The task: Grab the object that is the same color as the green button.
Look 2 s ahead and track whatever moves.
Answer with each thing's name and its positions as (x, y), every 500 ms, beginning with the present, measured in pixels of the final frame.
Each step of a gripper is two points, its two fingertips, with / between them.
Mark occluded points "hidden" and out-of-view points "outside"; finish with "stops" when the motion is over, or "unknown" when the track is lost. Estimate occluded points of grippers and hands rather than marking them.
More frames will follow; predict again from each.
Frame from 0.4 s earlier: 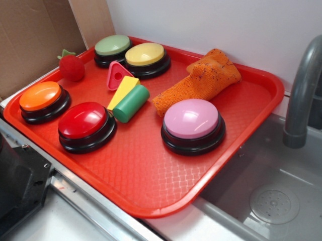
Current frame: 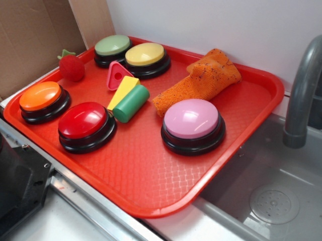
robot's right gripper: outside (49, 18)/(77, 25) (100, 58)/(131, 62) (118, 91)/(151, 99) (119, 103)/(142, 110)

